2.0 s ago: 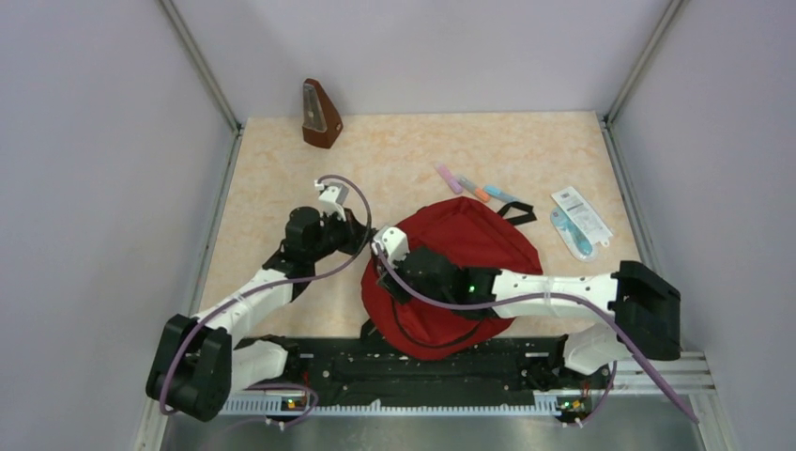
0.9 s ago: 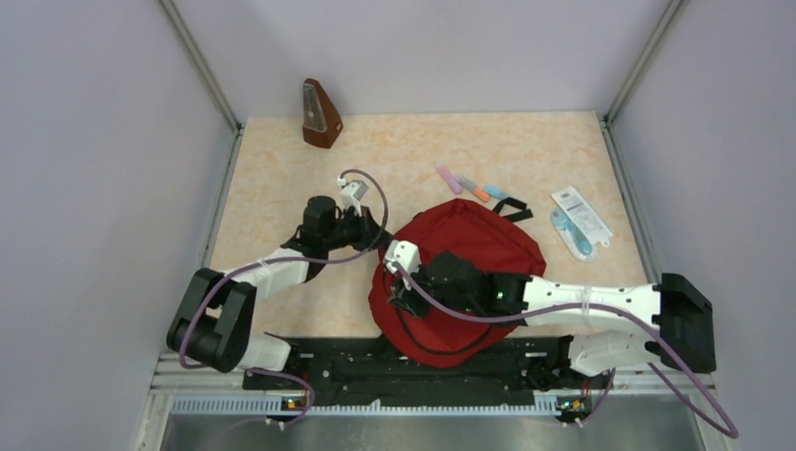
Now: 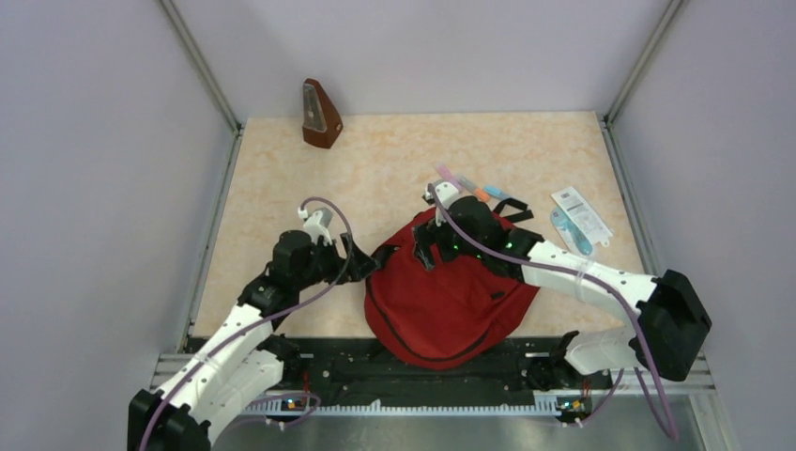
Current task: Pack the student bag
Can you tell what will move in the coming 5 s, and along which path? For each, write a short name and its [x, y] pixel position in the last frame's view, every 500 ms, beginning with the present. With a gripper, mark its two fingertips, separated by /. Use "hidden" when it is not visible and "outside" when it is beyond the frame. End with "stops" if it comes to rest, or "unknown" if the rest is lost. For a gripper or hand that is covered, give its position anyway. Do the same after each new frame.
robot's left gripper: [356, 264]/[378, 262] [372, 289]/[373, 289] [371, 291]/[371, 291] stops
robot's right gripper: [415, 252]/[440, 235] [384, 266]/[392, 250] [375, 285]/[380, 272] [376, 278]/[379, 270] [376, 276]/[385, 265] [373, 267]/[383, 268] [371, 258]/[372, 259] [377, 259]/[378, 259] [374, 254]/[374, 255] [385, 250]/[385, 250] [414, 228]/[414, 228]

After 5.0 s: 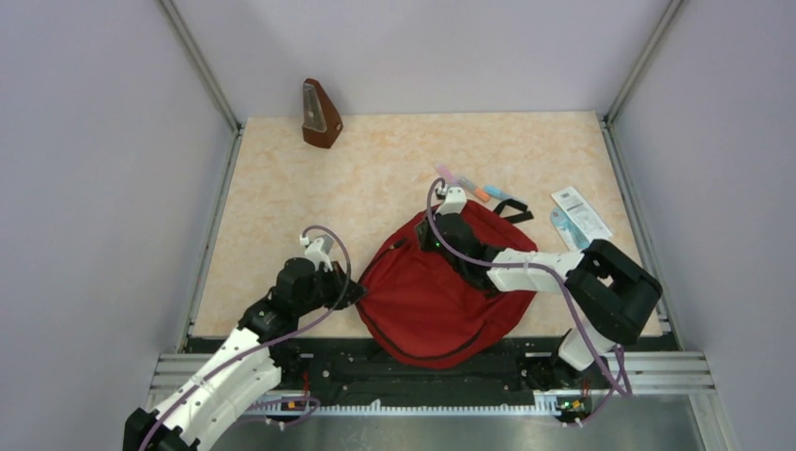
red backpack: [448, 284] [440, 284] [418, 261] [414, 257] [416, 257] [417, 256] [416, 256] [415, 256] [410, 250] [403, 241] [399, 237]
robot's left gripper: [365, 289]/[365, 289] [358, 280]/[358, 280] [342, 202]/[351, 201] [326, 234]/[352, 229] [328, 271]/[351, 262] [333, 280]/[348, 273] [328, 285]/[347, 275] [344, 282]/[344, 282] [337, 272]/[337, 272] [329, 252]/[351, 249] [390, 244]/[412, 252]
robot's right gripper: [417, 225]/[417, 225] [427, 212]/[441, 210] [438, 235]/[467, 226] [429, 281]/[446, 264] [420, 292]/[429, 280] [425, 280]/[426, 280] [425, 279]/[429, 275] [431, 270]/[431, 270] [425, 238]/[425, 238] [421, 233]/[421, 233] [423, 240]/[423, 240]

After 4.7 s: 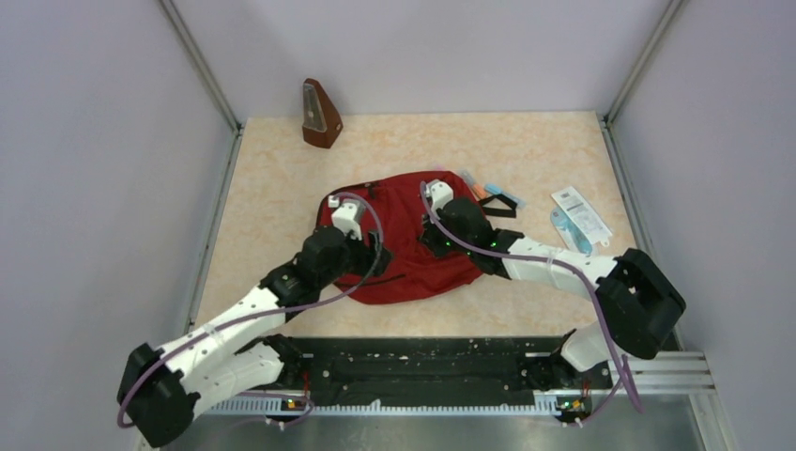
red backpack: [399, 237] [399, 238] [399, 240] [399, 244] [394, 256] [387, 261] stops
robot's left gripper: [370, 248]/[392, 253] [401, 237]/[418, 244] [409, 248]/[412, 249] [405, 257]/[405, 257] [389, 271]/[389, 271] [364, 276]/[378, 280] [366, 242]/[395, 247] [361, 236]/[388, 238] [361, 242]/[383, 244] [373, 249]/[396, 252] [374, 247]/[397, 249]
robot's right gripper: [422, 238]/[422, 238] [422, 240]/[422, 240] [422, 240]/[422, 240] [421, 232]/[421, 232] [408, 211]/[408, 211] [403, 198]/[406, 197] [423, 197]/[450, 186] [438, 221]/[465, 210] [438, 220]/[465, 210] [435, 223]/[461, 213] [433, 229]/[457, 220]

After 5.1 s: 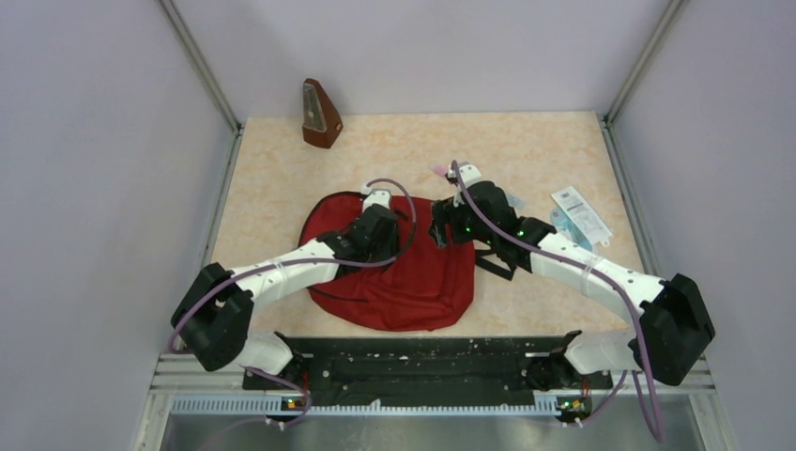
red backpack: [387, 262] [380, 264] [374, 265] [362, 267] [358, 268] [361, 268] [365, 269] stops
robot's left gripper: [378, 246]/[391, 247] [368, 252]/[370, 252] [369, 252]/[370, 252] [349, 252]/[349, 252] [326, 254]/[332, 252] [327, 252]/[353, 247] [342, 249]/[344, 249] [355, 237]/[355, 237] [350, 236]/[350, 236] [345, 239]/[345, 239] [345, 240]/[345, 240]
robot's right gripper: [431, 230]/[455, 221] [403, 249]/[422, 245] [380, 240]/[396, 237] [396, 238]/[396, 238] [406, 241]/[406, 241] [408, 242]/[408, 242] [412, 241]/[412, 241] [406, 240]/[423, 233] [446, 201]/[469, 197] [466, 193]/[482, 190] [474, 190]/[485, 187]

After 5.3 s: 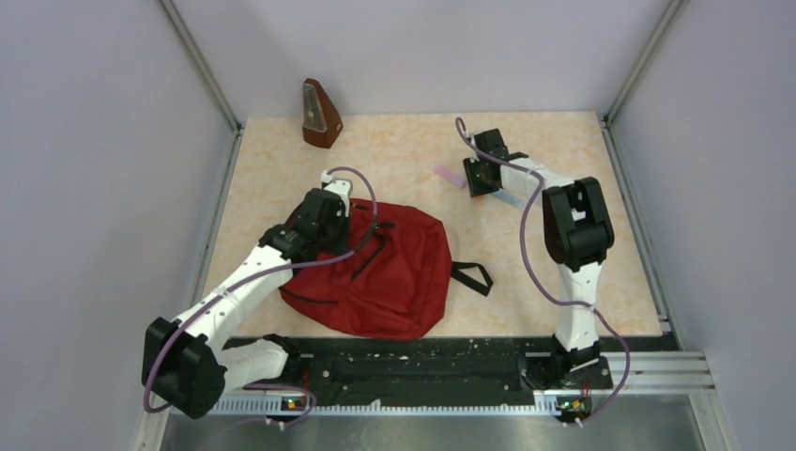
grey and orange highlighter: [474, 184] [480, 194] [393, 198] [381, 217] [369, 236] [371, 244] [377, 243] [381, 242] [377, 248] hidden [374, 257]
robot's right gripper: [473, 194]/[480, 192] [481, 201]/[483, 201] [399, 212]/[400, 211] [364, 240]/[365, 239] [377, 253]/[378, 252] [367, 248]/[381, 235] [369, 231]/[387, 219] [371, 223]/[371, 223] [370, 244]/[371, 244] [376, 261]/[384, 253] [408, 221]/[429, 209]

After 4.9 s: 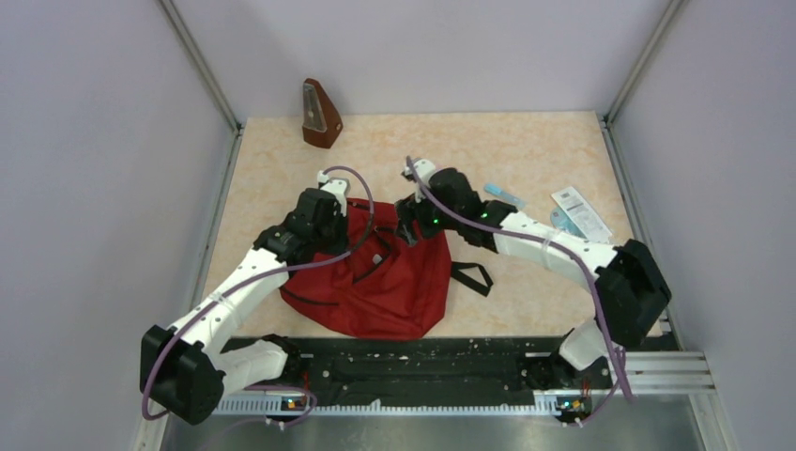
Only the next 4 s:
pink highlighter: hidden hidden [450, 175] [442, 175] [399, 188] [361, 222] [361, 235] [364, 236] [370, 240]
robot's right gripper: [399, 231]/[418, 218] [445, 185]/[466, 178] [451, 187]/[465, 180] [457, 185]/[458, 185] [403, 197]/[404, 196] [368, 235]/[368, 234] [375, 251]/[376, 250] [370, 252]/[382, 237] [356, 232]/[365, 221]

